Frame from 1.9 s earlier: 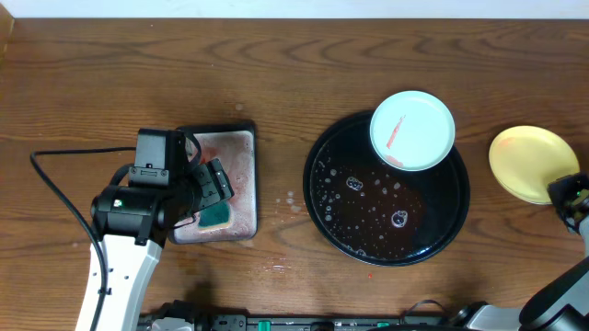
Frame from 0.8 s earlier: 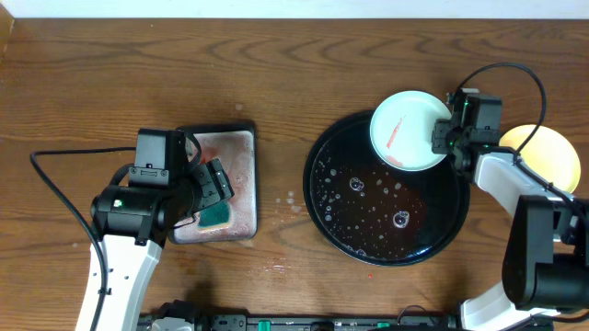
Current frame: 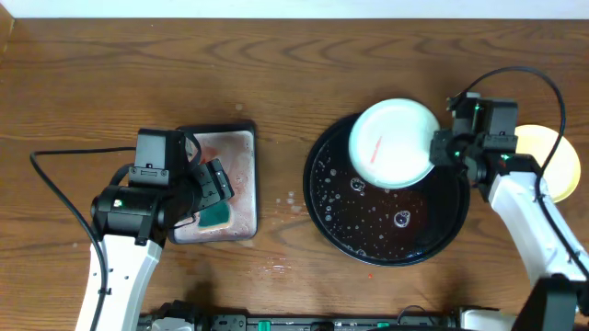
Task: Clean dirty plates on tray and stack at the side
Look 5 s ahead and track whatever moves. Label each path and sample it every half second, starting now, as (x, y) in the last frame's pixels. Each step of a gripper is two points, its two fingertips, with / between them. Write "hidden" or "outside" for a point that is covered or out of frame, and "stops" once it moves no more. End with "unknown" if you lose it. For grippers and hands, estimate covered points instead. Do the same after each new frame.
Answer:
light green plate: (395, 143) (363, 199) (363, 199) (363, 199) (363, 199) (363, 200) (364, 200) (364, 200) (364, 200) (364, 200) (360, 195)
green sponge: (214, 204) (214, 204) (214, 204) (214, 207) (216, 205) (217, 203) (215, 205) (214, 212) (216, 204) (299, 165) (345, 193)
robot's left gripper: (190, 193)/(227, 178) (190, 193)/(227, 178) (189, 193)/(226, 177) (206, 219)/(223, 213) (220, 216)/(222, 215) (196, 188)/(216, 180) (198, 198)/(211, 194) (204, 206)/(224, 198) (213, 203)/(215, 203) (294, 158)/(297, 157) (352, 190)/(354, 190)
robot's right gripper: (437, 137)/(437, 137) (402, 188)/(404, 188) (400, 175)/(412, 173) (398, 177)/(407, 174) (397, 178)/(407, 176) (398, 177)/(406, 175) (398, 178)/(406, 177) (399, 179)/(406, 178) (405, 181)/(411, 181) (397, 189)/(407, 190) (399, 192)/(399, 192)

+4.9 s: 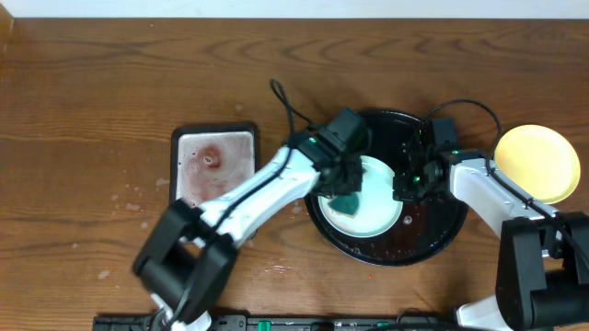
light green plate: (361, 196) (358, 194) (357, 192) (356, 190) (356, 188) (359, 186) (359, 187) (358, 187) (361, 187) (370, 182) (371, 167)
green sponge: (346, 194) (338, 188) (356, 182) (344, 182) (340, 182) (364, 187) (349, 188) (309, 180) (254, 192) (218, 201) (217, 199)
robot's left gripper: (347, 185)/(349, 185) (334, 189)/(336, 189) (356, 178)/(357, 178) (374, 204)/(376, 204) (318, 176)/(320, 176) (377, 184)/(378, 184) (332, 185)/(334, 185) (311, 160)/(313, 160) (216, 181)/(219, 181) (206, 193)/(224, 187) (187, 199)/(224, 185)
robot's right gripper: (399, 192)/(399, 192) (398, 193)/(398, 193) (396, 194)/(396, 194) (397, 193)/(397, 193) (394, 194)/(394, 194) (398, 192)/(398, 192) (398, 192)/(398, 192) (398, 192)/(398, 192) (397, 189)/(397, 189) (412, 175)/(412, 175) (414, 163)/(414, 163)

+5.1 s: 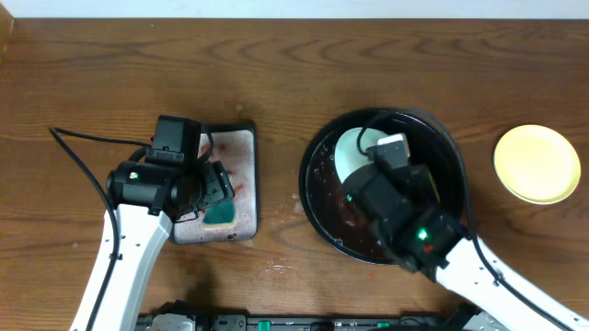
light green plate: (370, 164) (372, 165) (382, 163) (385, 162) (379, 162) (373, 164) (368, 172) (413, 173) (492, 167) (538, 163) (537, 163)
robot's right gripper: (409, 163)/(409, 163) (406, 163)/(406, 163) (413, 161)/(413, 161) (415, 161)/(415, 161) (411, 161)/(411, 161) (408, 162)/(408, 162) (413, 163)/(413, 163) (447, 156)/(447, 156) (569, 176)/(569, 176) (563, 154)/(569, 166) (407, 131)/(426, 129)

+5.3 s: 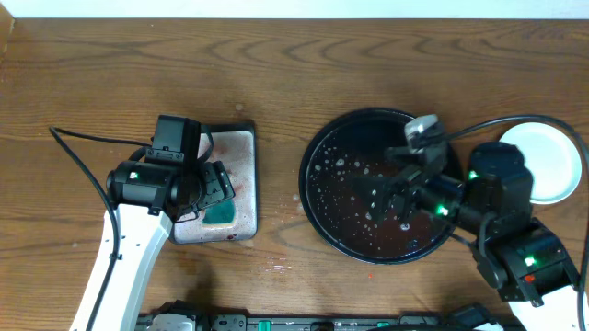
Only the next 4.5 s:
robot's left gripper: (186, 200)/(224, 185) (186, 200)/(224, 185) (186, 200)/(224, 185) (186, 200)/(224, 185) (186, 200)/(224, 185) (174, 182)/(213, 167) (153, 193)/(188, 181) (162, 193)/(194, 182) stops
robot's right gripper: (348, 178)/(383, 155) (381, 170)/(431, 144) (412, 192)/(463, 181) (414, 191)/(464, 182) stops

